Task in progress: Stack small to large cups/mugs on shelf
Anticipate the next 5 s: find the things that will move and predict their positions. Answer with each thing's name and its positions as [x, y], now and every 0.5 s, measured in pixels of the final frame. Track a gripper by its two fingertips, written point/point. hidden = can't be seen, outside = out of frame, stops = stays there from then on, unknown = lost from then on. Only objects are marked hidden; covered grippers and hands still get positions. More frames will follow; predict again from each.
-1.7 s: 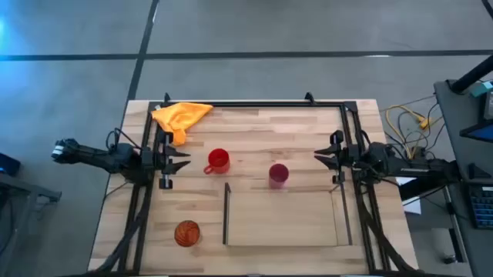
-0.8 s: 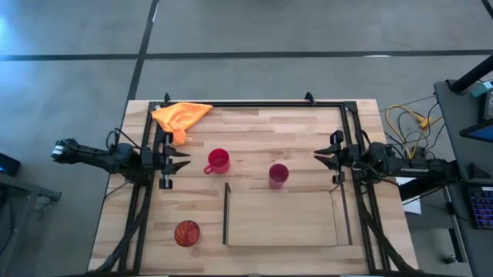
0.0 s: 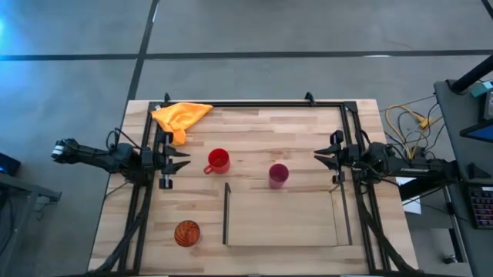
robot's left gripper: [192, 158]/[192, 162] [192, 158]/[192, 162] [192, 151]/[192, 156] [185, 147]/[184, 151] [147, 118]/[145, 123] [143, 110]/[141, 115] [156, 108]/[156, 112] [155, 98]/[157, 103] [161, 98]/[164, 106] stops
robot's right gripper: [315, 155]/[314, 152] [315, 155]/[314, 152] [316, 153]/[315, 151] [319, 140]/[319, 137] [303, 141]/[304, 138] [292, 141]/[292, 139] [287, 136]/[288, 133] [283, 138]/[284, 135] [283, 150]/[284, 147] [295, 160]/[296, 158] [299, 162]/[300, 157]

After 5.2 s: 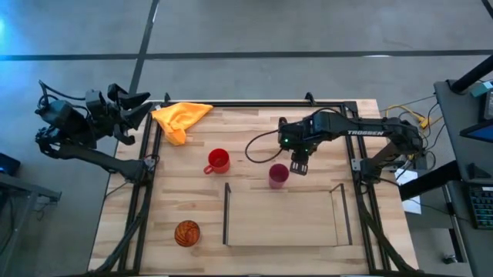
purple plastic cup: [278, 176] [278, 176] [278, 176] [278, 176] [284, 177] [301, 182] [308, 192] [315, 201] [320, 208] [319, 211] [319, 215]
robot's right gripper: [294, 159]/[295, 154] [279, 164]/[281, 159] [282, 164]/[283, 160] [282, 165]/[284, 161] [285, 167]/[286, 164] [312, 171]/[312, 171] [322, 176]/[322, 176] [326, 190]/[326, 190] [327, 201]/[327, 201] [327, 205]/[327, 205] [326, 206]/[327, 205]

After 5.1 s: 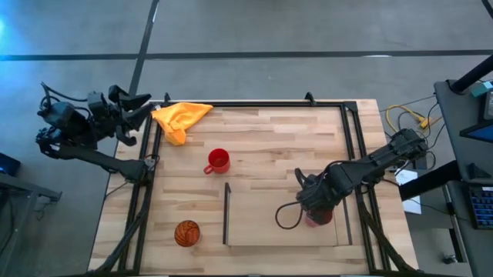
orange ribbed tumbler: [187, 233] [187, 233] [187, 233] [187, 233] [187, 233] [187, 233] [188, 233] [189, 232] [190, 232] [195, 221] [214, 202]
robot's left gripper: [160, 99]/[163, 107] [160, 99]/[162, 107] [182, 113]/[185, 121] [185, 177]/[185, 184] [184, 204]/[185, 212] [192, 218]/[193, 226] [193, 217]/[195, 225] [191, 218]/[192, 227] [192, 221]/[193, 225] [186, 212]/[186, 212] [204, 185]/[204, 185]
robot's right gripper: [326, 206]/[327, 204] [322, 209]/[325, 205] [304, 182]/[306, 178] [298, 160]/[300, 156] [297, 151]/[299, 147] [296, 147]/[298, 143] [295, 144]/[296, 140] [295, 144]/[296, 140] [292, 144]/[294, 140] [291, 144]/[293, 140] [292, 138]/[294, 134]

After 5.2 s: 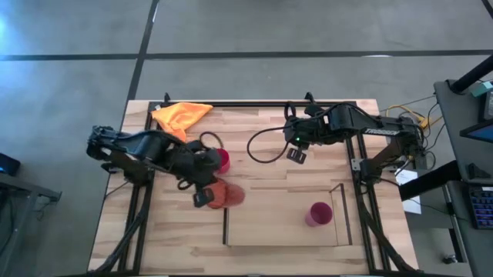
orange ribbed tumbler: [224, 194] [250, 189] [262, 195] [268, 201] [267, 210] [267, 213] [266, 217] [268, 219] [273, 220] stops
robot's left gripper: [218, 181]/[218, 181] [246, 176]/[246, 176] [262, 182]/[262, 182] [268, 186]/[268, 186] [266, 197]/[266, 197] [264, 200]/[264, 200] [264, 206]/[264, 206] [265, 207]/[265, 208] [272, 206]/[273, 208] [281, 202]/[281, 204] [280, 211]/[280, 212]
robot's right gripper: [292, 136]/[294, 132] [295, 129]/[297, 125] [304, 118]/[306, 114] stops

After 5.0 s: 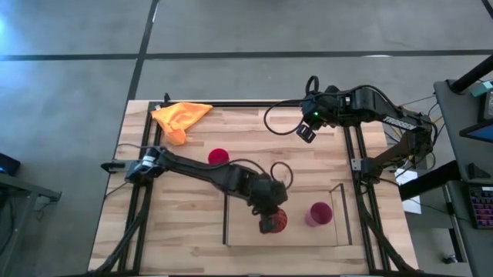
robot's left gripper: [280, 211]/[280, 212] [286, 218]/[286, 219] [284, 217]/[284, 217] [285, 217]/[285, 217] [288, 211]/[288, 211] [290, 207]/[290, 207] [291, 205]/[291, 205] [293, 204]/[293, 204] [256, 179]/[256, 179] [234, 155]/[235, 157] [229, 157]/[231, 161]

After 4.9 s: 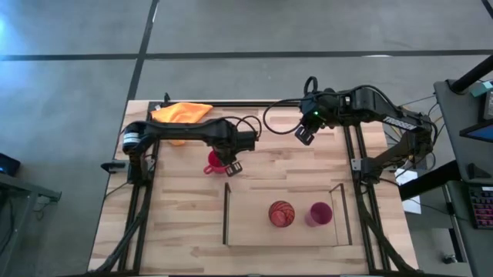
red mug: [218, 162] [218, 162] [218, 162] [218, 162] [218, 160] [228, 158] hidden [246, 201] [247, 208] stops
robot's left gripper: [227, 155]/[229, 159] [230, 156]/[233, 160] [228, 159]/[231, 163] [229, 160]/[231, 164] [229, 162]/[229, 164] [234, 162]/[234, 162] [237, 177]/[237, 177] [239, 204]/[239, 204] [241, 214]/[241, 214] [241, 220]/[241, 220] [239, 219]/[239, 219]

